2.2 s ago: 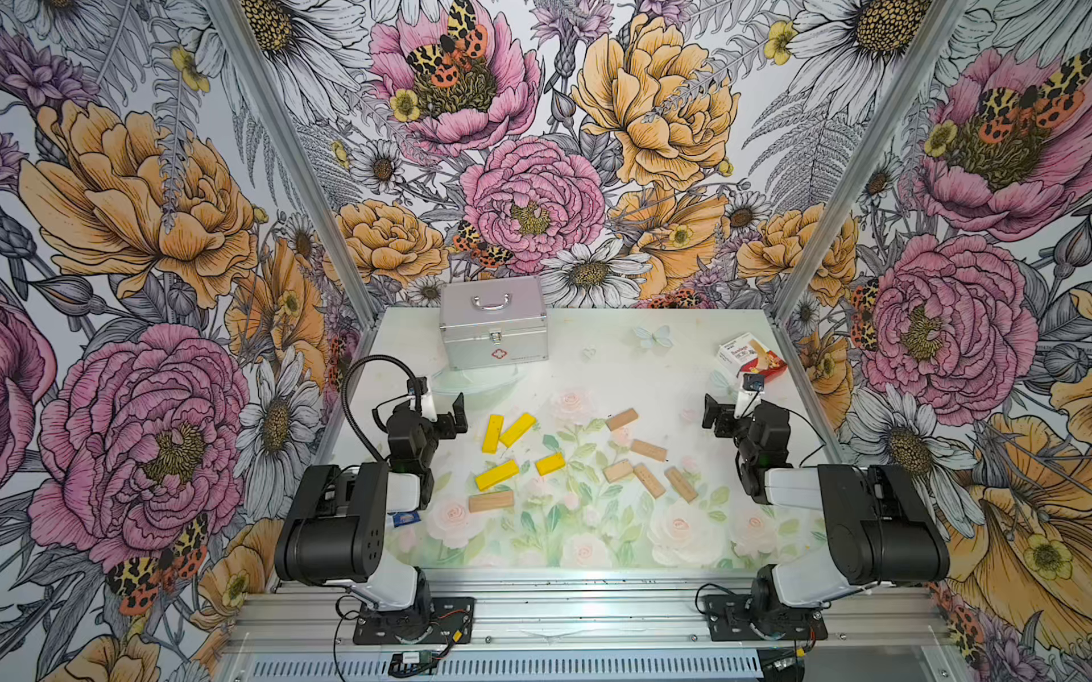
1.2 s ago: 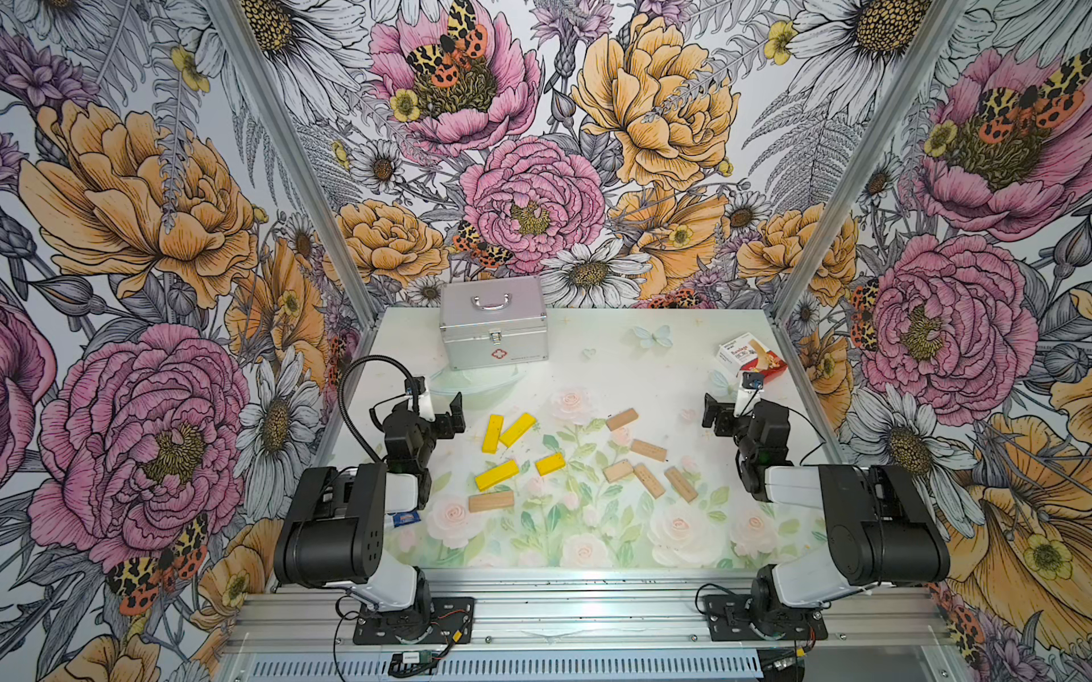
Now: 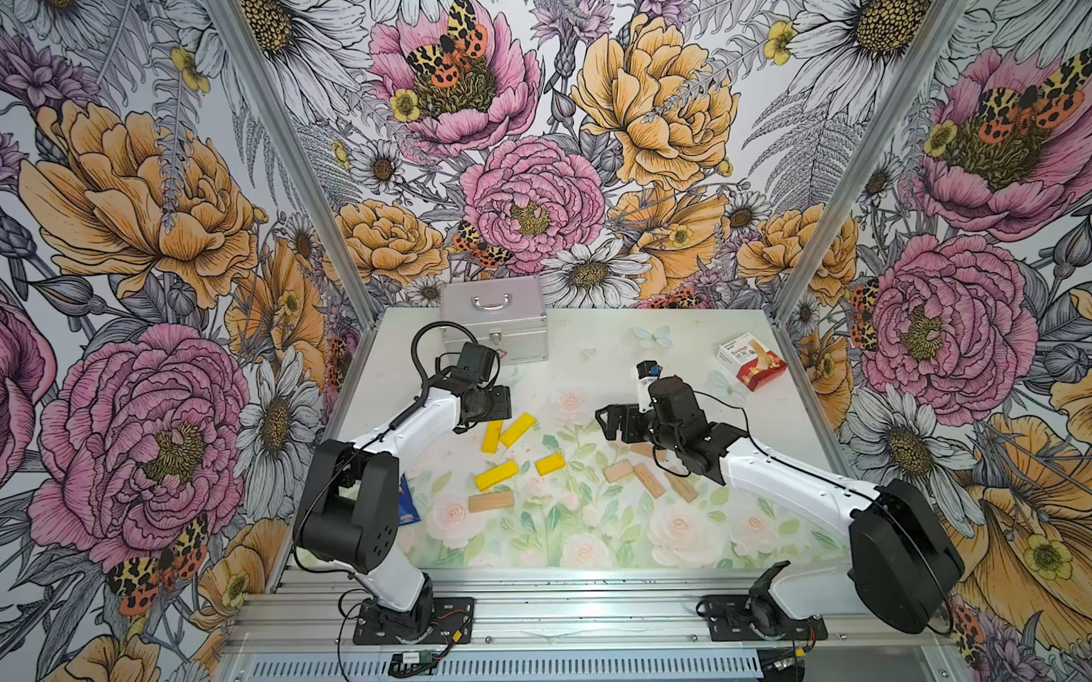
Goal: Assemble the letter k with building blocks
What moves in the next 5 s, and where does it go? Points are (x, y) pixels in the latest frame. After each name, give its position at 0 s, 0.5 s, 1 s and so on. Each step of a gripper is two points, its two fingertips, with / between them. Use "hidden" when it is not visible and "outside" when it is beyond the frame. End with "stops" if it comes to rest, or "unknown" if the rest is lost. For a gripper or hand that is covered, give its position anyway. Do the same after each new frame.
yellow block: (493, 433) (493, 433) (493, 433) (493, 433) (494, 431) (501, 428) (502, 416) (502, 409) (505, 409) (505, 409) hidden
left gripper: (476, 406)/(507, 406) (475, 424)/(504, 424) (480, 424)/(505, 424) (484, 428)/(502, 428) (487, 426)/(504, 426) (493, 422)/(511, 422) (493, 410)/(511, 410) (494, 403)/(511, 403) (497, 404)/(514, 404) (494, 404)/(516, 404) (504, 416)/(528, 419)
right gripper: (595, 414)/(611, 409) (564, 421)/(579, 414) (553, 419)/(570, 414) (553, 419)/(570, 414) (553, 419)/(570, 414) (553, 420)/(570, 415) (553, 421)/(570, 416) (553, 421)/(570, 416) (553, 421)/(570, 416) (553, 421)/(570, 416) (566, 432)/(582, 427)

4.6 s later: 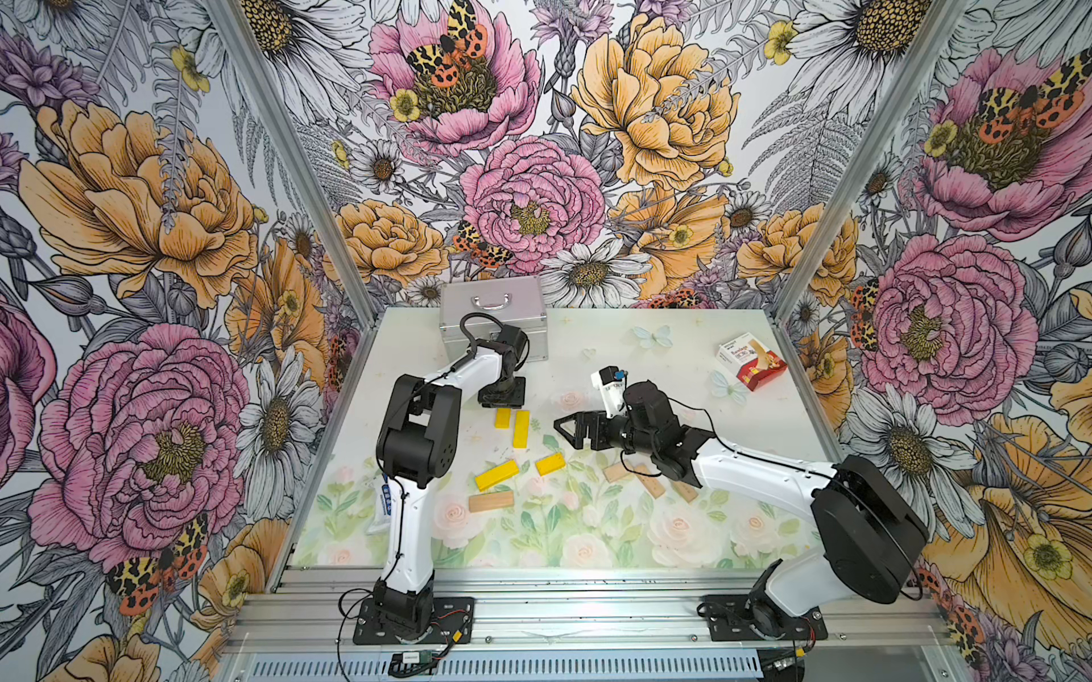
short yellow block: (549, 464) hidden hidden hidden (549, 464) (549, 464) (548, 464) (551, 460) (526, 438) (503, 445) (500, 446)
left gripper: (493, 404)/(517, 404) (508, 420)/(532, 424) (522, 435)/(546, 445) (536, 450)/(560, 464) (541, 455)/(563, 469) (542, 455)/(558, 468) (543, 455)/(556, 467) (544, 454)/(560, 464) (517, 431)/(534, 437) (495, 442)/(512, 443) (492, 443)/(509, 443)
right gripper: (553, 421)/(570, 416) (570, 436)/(587, 431) (588, 450)/(604, 445) (605, 464)/(620, 459) (613, 472)/(628, 467) (613, 472)/(628, 467) (613, 472)/(628, 467) (609, 469)/(625, 464) (601, 462)/(616, 457) (594, 460)/(609, 454) (590, 457)/(605, 452)

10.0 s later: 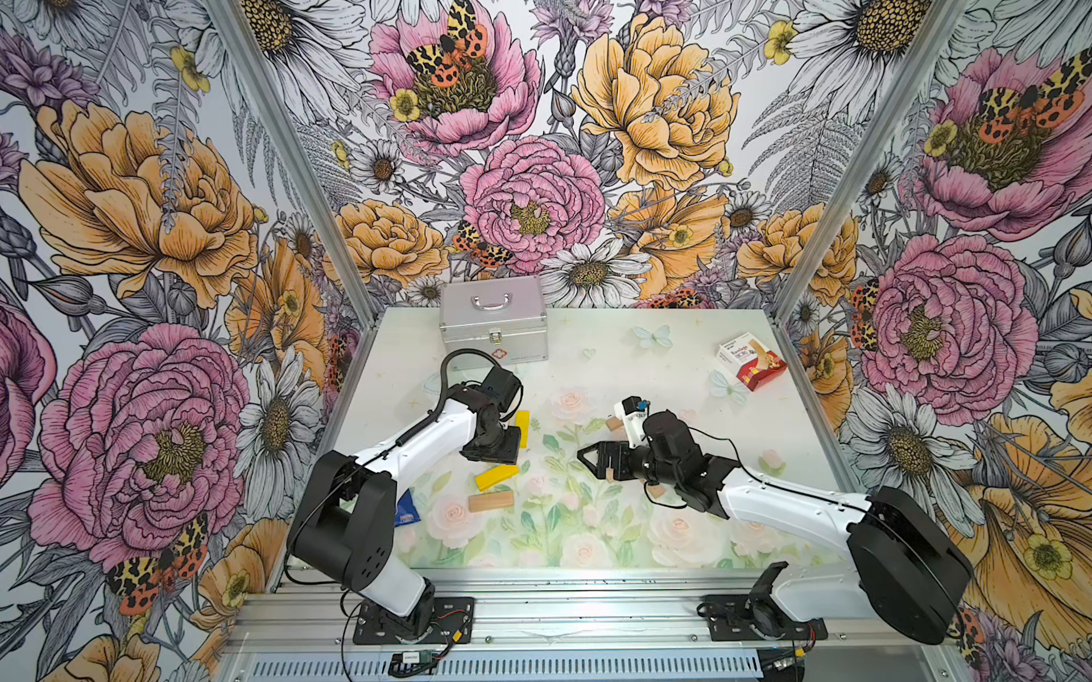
left gripper: (483, 450)/(508, 455) (485, 456)/(508, 463) (486, 461)/(508, 471) (488, 467)/(508, 479) (497, 471)/(514, 479) (498, 478)/(515, 482) (493, 478)/(510, 480) (488, 480)/(505, 481) (487, 481)/(504, 481) (490, 475)/(507, 475) (487, 473)/(504, 473)

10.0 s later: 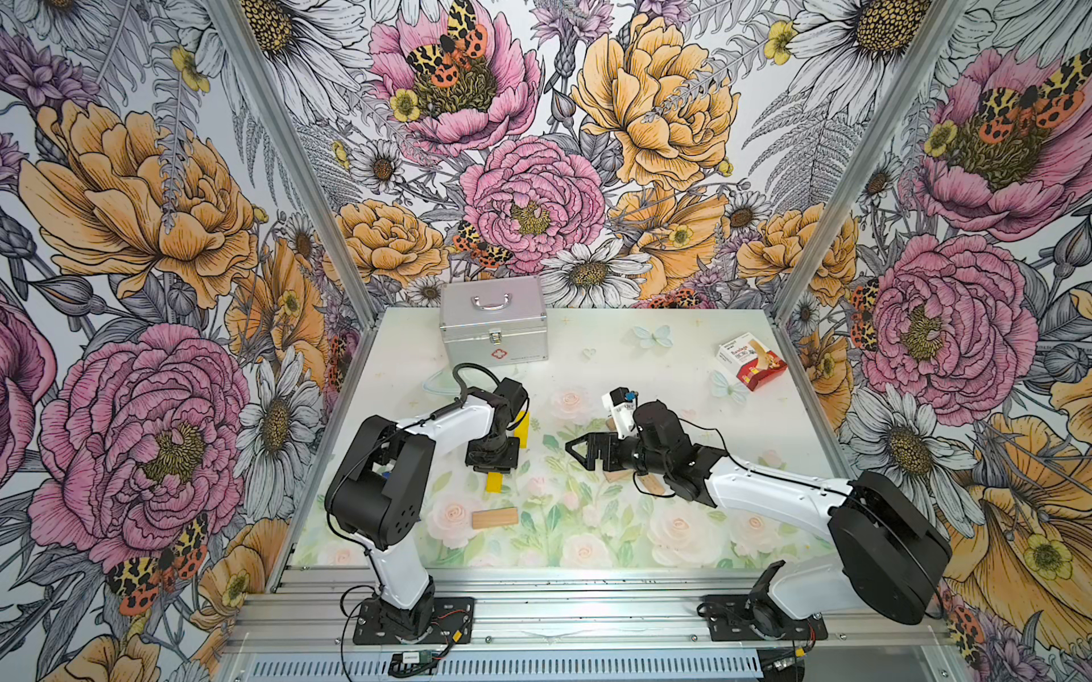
left gripper: (486, 467)/(503, 467) (486, 466)/(504, 466) (486, 466)/(505, 466) (485, 465)/(506, 465) (485, 461)/(509, 462) (486, 453)/(511, 455) (505, 454)/(530, 458) (520, 455)/(545, 460) (519, 445)/(544, 450) (515, 431)/(541, 436) (514, 427)/(539, 432)
right gripper: (565, 447)/(582, 438) (565, 447)/(582, 438) (565, 447)/(582, 438) (565, 447)/(582, 438) (565, 447)/(582, 438) (567, 446)/(584, 438) (578, 450)/(595, 444) (598, 460)/(614, 455) (604, 465)/(619, 460) (590, 452)/(607, 447) (584, 438)/(601, 432)

